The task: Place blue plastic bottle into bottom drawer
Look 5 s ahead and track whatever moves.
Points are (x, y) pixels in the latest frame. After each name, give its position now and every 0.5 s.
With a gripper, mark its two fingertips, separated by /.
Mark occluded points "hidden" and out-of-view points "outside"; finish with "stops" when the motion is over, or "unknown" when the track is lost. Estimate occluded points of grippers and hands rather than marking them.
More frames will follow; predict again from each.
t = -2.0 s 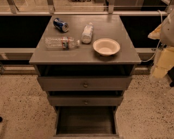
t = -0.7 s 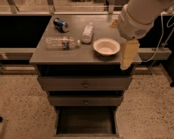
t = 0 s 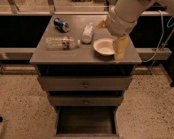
robot gripper with yellow fingers: (95, 27)/(117, 62) (91, 27)/(118, 59) (84, 26)/(116, 50) (75, 21)/(110, 37) (68, 19)/(104, 30) (67, 19)/(103, 27) (71, 20)/(104, 24) (78, 23)/(108, 28) (79, 27)/(108, 32) (79, 30)/(104, 35) (80, 34)/(97, 38)

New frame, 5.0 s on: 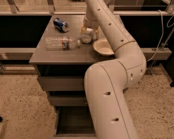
blue-labeled plastic bottle: (88, 33) (87, 31) (88, 22) (92, 11) (100, 0) (95, 0) (90, 0) (88, 7) (86, 25) (90, 55) (99, 100)
robot gripper with yellow fingers: (80, 34)/(97, 38) (80, 32)/(93, 36) (80, 21)/(92, 27) (84, 9)/(97, 16) (93, 0)/(105, 3) (90, 0)/(101, 3) (88, 0)/(98, 3) (85, 0)/(96, 18) (83, 15)/(94, 41) (87, 46)/(97, 72) (95, 92)/(105, 114)

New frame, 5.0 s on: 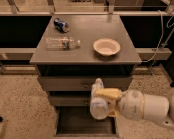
blue-labeled plastic bottle: (99, 100) (99, 119) (99, 117) (99, 114) (99, 119) (99, 125) (97, 125) (95, 122) (92, 121) (91, 119) (91, 117)
robot gripper with yellow fingers: (95, 92)/(105, 114) (95, 112)/(106, 134) (95, 111)/(104, 130) (95, 108)/(103, 125) (95, 114)/(103, 129) (95, 120)/(103, 133) (94, 120)/(101, 132) (92, 118)/(98, 129) (90, 118)/(95, 128) (88, 117)/(93, 126) (88, 115)/(92, 123)

